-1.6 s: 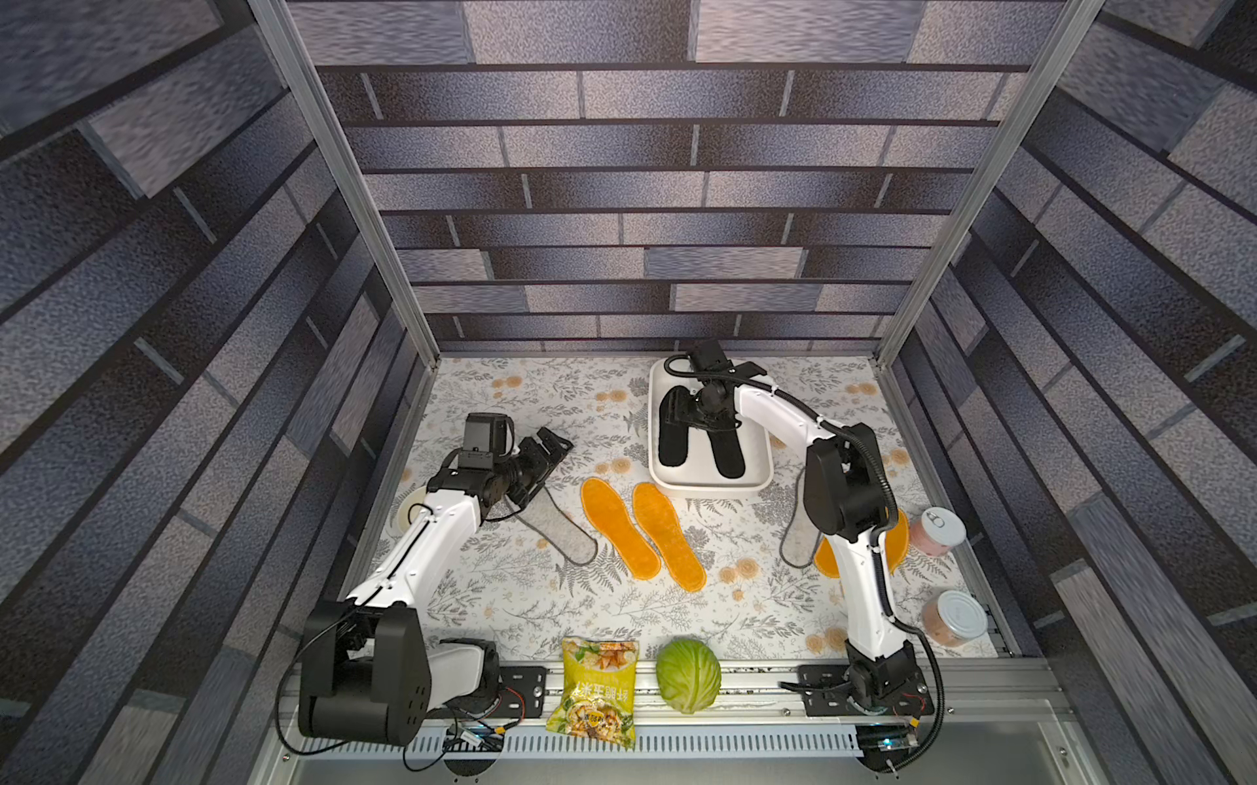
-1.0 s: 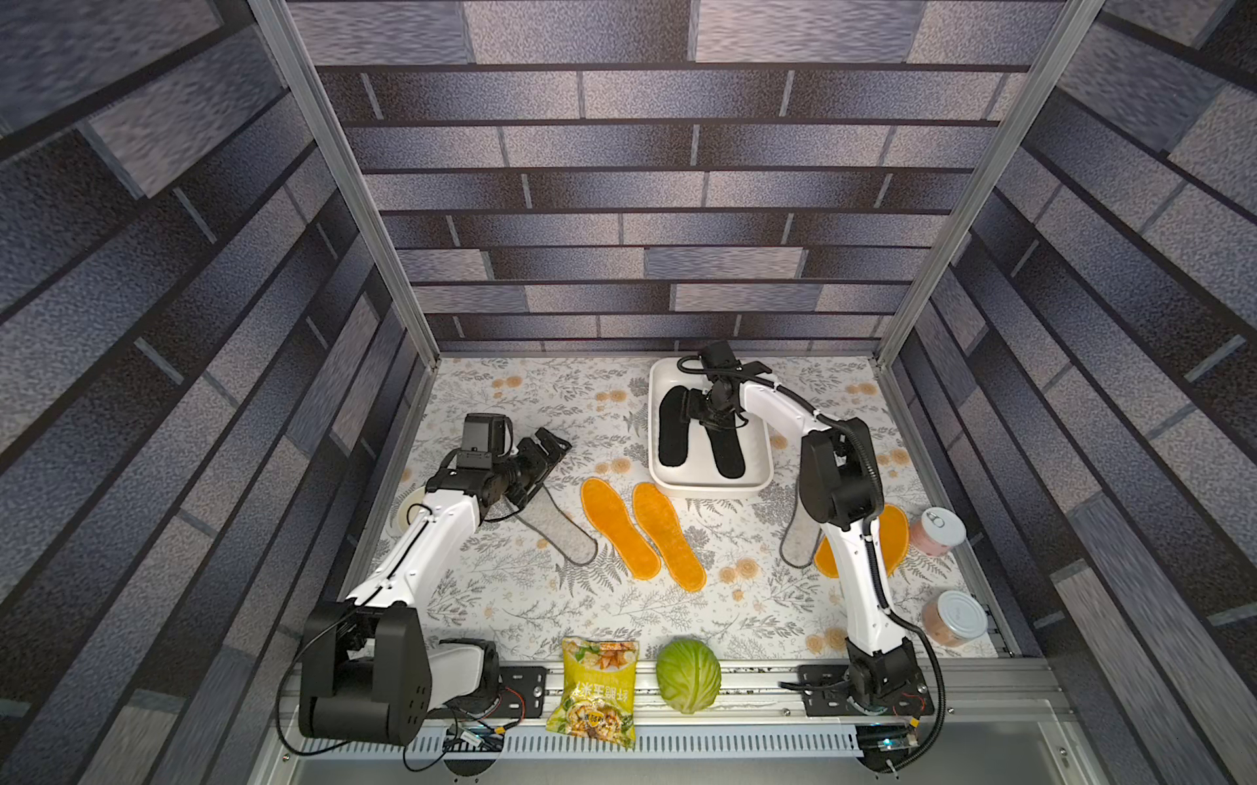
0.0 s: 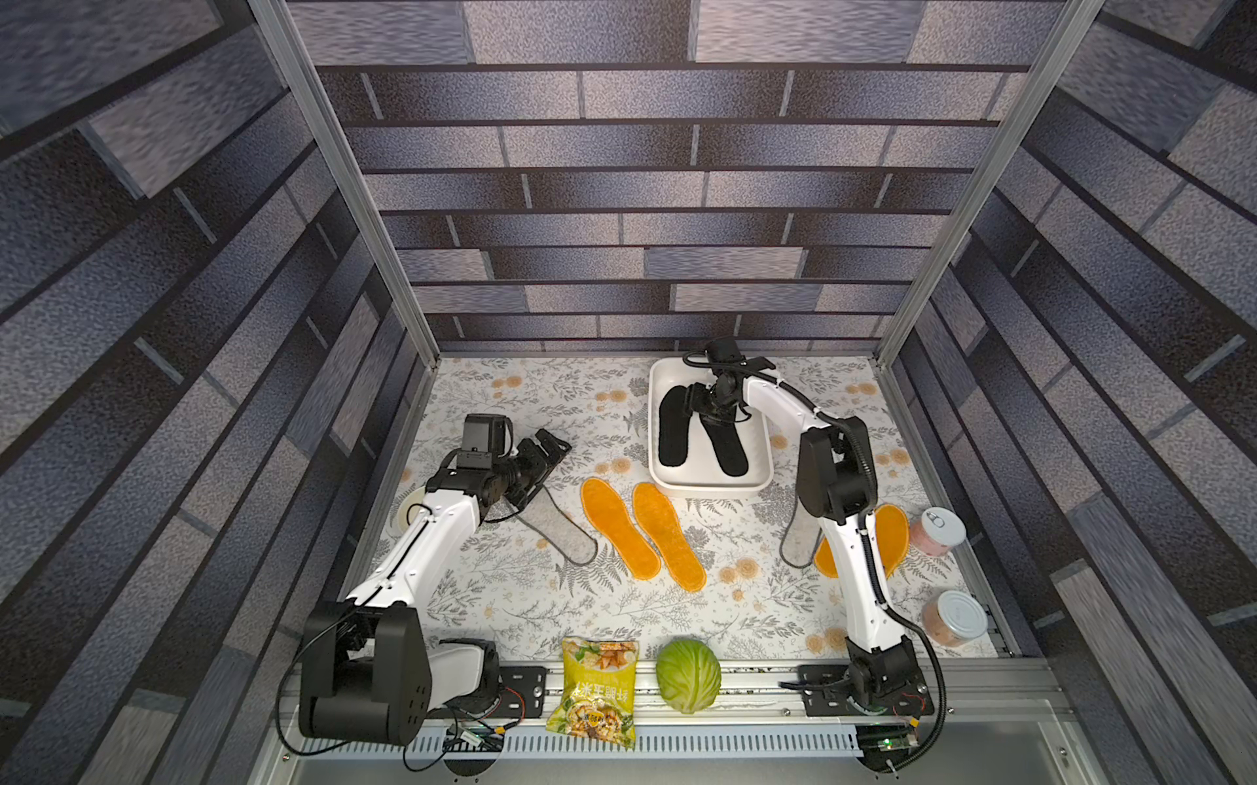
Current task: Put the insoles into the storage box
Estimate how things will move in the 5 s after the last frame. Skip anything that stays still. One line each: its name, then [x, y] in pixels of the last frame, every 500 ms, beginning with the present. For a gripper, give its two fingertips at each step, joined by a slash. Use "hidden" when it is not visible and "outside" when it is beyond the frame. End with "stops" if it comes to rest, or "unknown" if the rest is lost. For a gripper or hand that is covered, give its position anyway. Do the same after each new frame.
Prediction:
robot's left gripper: [542, 483]/[569, 447] [541, 483]/[569, 447] [541, 483]/[569, 447] [541, 483]/[569, 447] [541, 483]/[569, 447] [541, 483]/[569, 447] [541, 483]/[569, 447] [543, 484]/[571, 449] [550, 481]/[579, 447] [531, 498]/[561, 461] [501, 544]/[530, 500]
robot's right gripper: [685, 411]/[709, 419] [679, 405]/[702, 413] [674, 410]/[696, 417] [675, 414]/[697, 420] [674, 417]/[697, 422] [677, 420]/[700, 424] [676, 418]/[699, 422] [704, 386]/[732, 391] [746, 474]/[777, 481] [686, 482]/[711, 484] [606, 484]/[629, 477]

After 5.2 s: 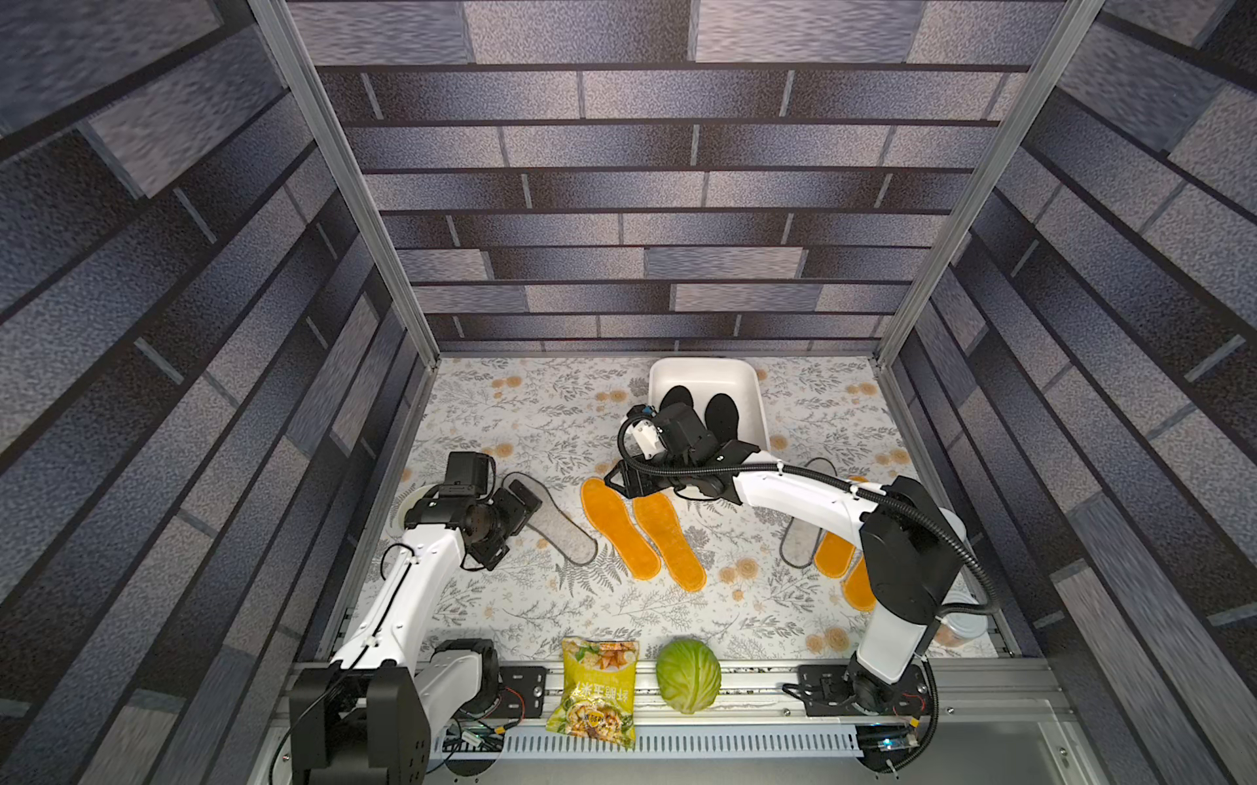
grey insole: [550, 518] [550, 518] [550, 516] [550, 514] [548, 514] [542, 482] [585, 454] [628, 439] [639, 434] [665, 419] [693, 404]
robot's left gripper: [509, 548]/[540, 505] [535, 555]/[568, 524] [547, 536]/[577, 511] [547, 538]/[575, 520] [549, 537]/[568, 526] [546, 518]/[558, 510] [584, 467]/[595, 464] [630, 460]/[642, 461] [634, 461]/[647, 463] [603, 458]/[649, 460] [587, 458]/[631, 455]
robot's right gripper: [605, 481]/[628, 474] [617, 480]/[640, 470] [631, 492]/[654, 481] [635, 494]/[658, 482] [634, 493]/[657, 480] [623, 485]/[644, 475] [623, 448]/[642, 445] [620, 420]/[639, 420] [634, 421]/[635, 421] [667, 406]/[668, 406] [692, 390]/[693, 390]

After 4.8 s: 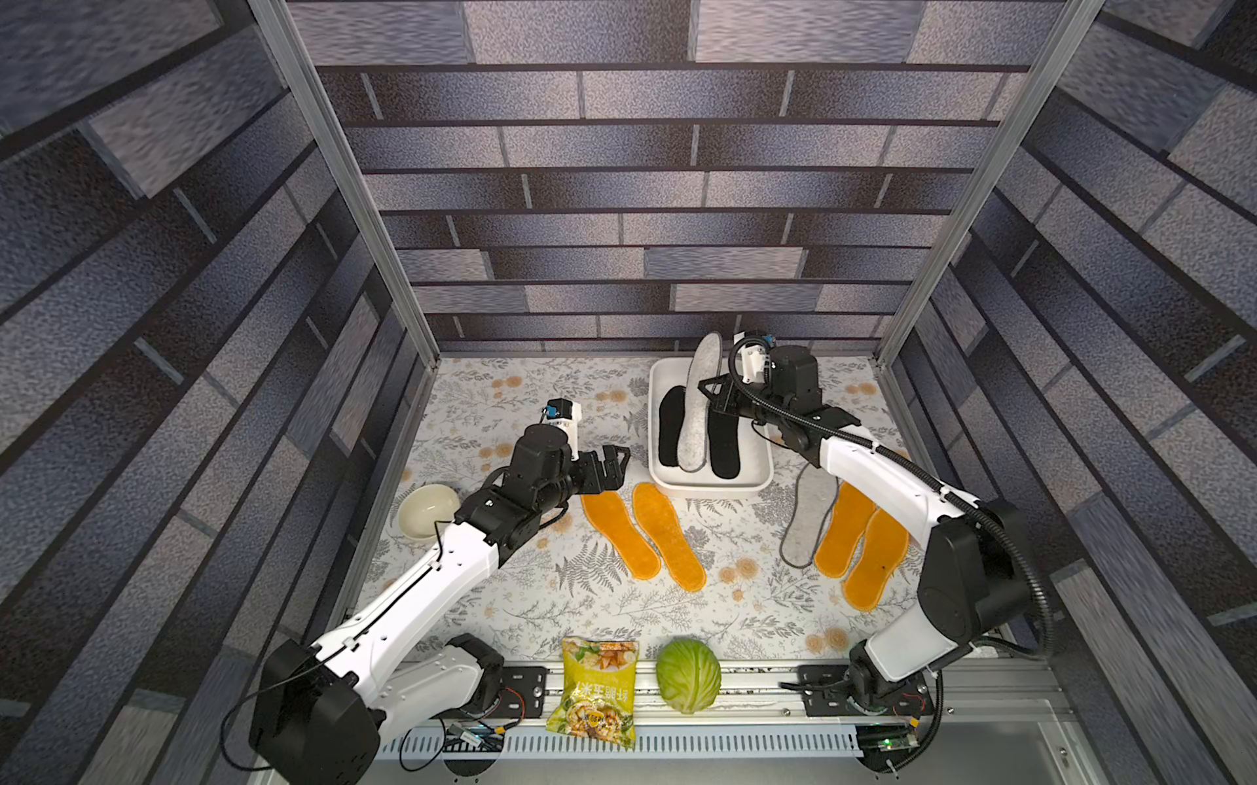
grey insole: [699, 400] [683, 409] [674, 419] stops
robot's right gripper: [698, 386]/[699, 386] [679, 400]/[680, 400] [673, 407]/[674, 408] stops

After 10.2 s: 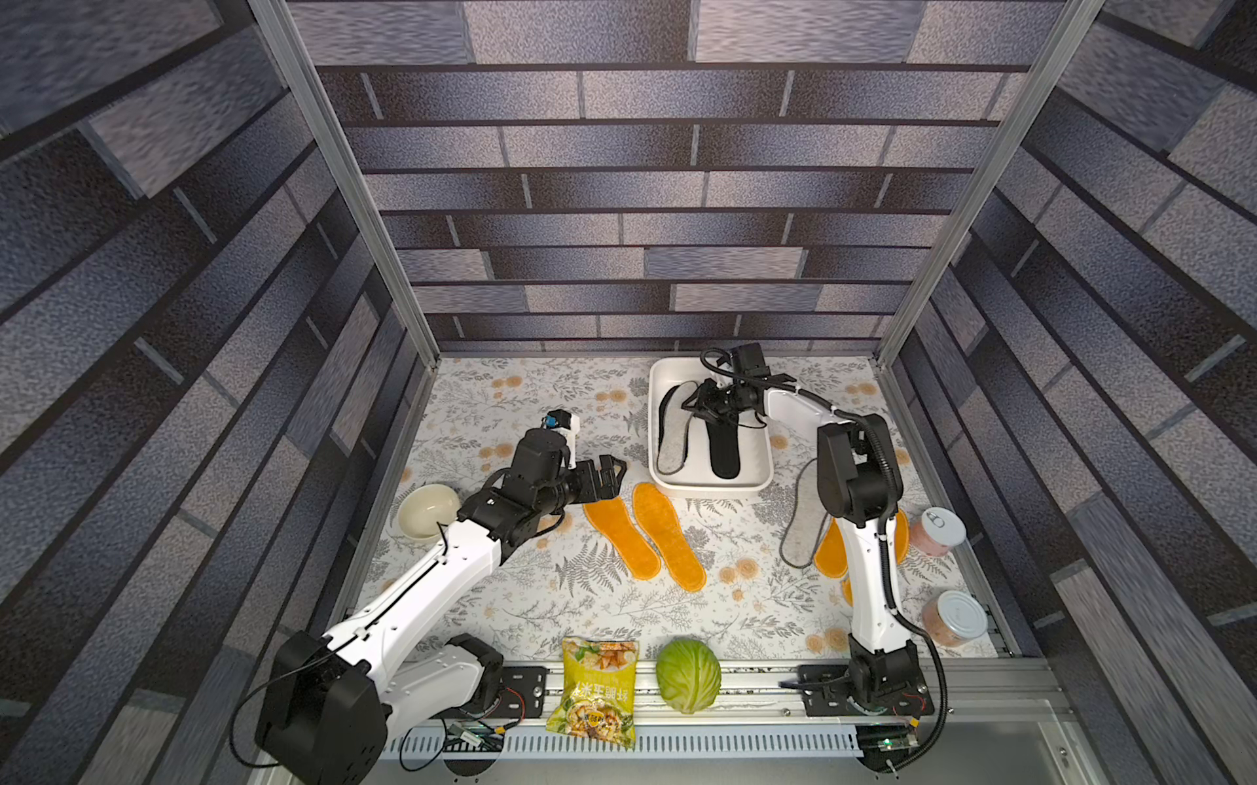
robot's right gripper: [684, 405]/[693, 411] [685, 405]/[689, 408] [685, 409]/[686, 410] [681, 410]/[682, 410] [683, 413]/[684, 413] [686, 411]/[687, 412] [687, 408]/[691, 410] [684, 398]/[692, 404] [684, 402]/[699, 413] [689, 393]/[707, 403] [744, 404]/[774, 415]

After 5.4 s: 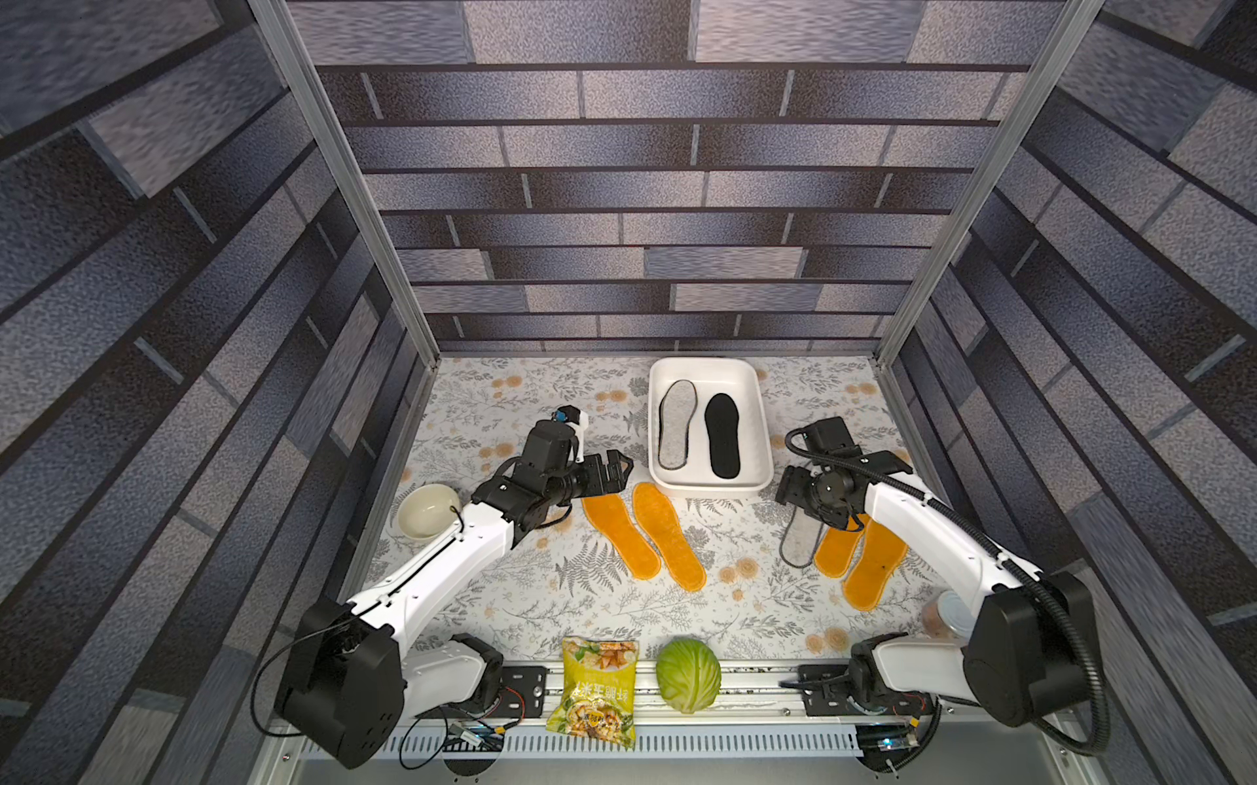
grey insole: [809, 512] [809, 512] [808, 509] [807, 506] [807, 506] [807, 505] [805, 503] [804, 501] [805, 488] [802, 446] [795, 406]
robot's right gripper: [781, 496]/[819, 513] [787, 518]/[824, 539] [789, 513]/[824, 537] [789, 510]/[822, 530] [794, 493]/[827, 513] [792, 500]/[823, 520] [789, 500]/[816, 517] [794, 502]/[806, 509] [798, 491]/[806, 496] [808, 448]/[816, 452] [762, 400]/[770, 402]

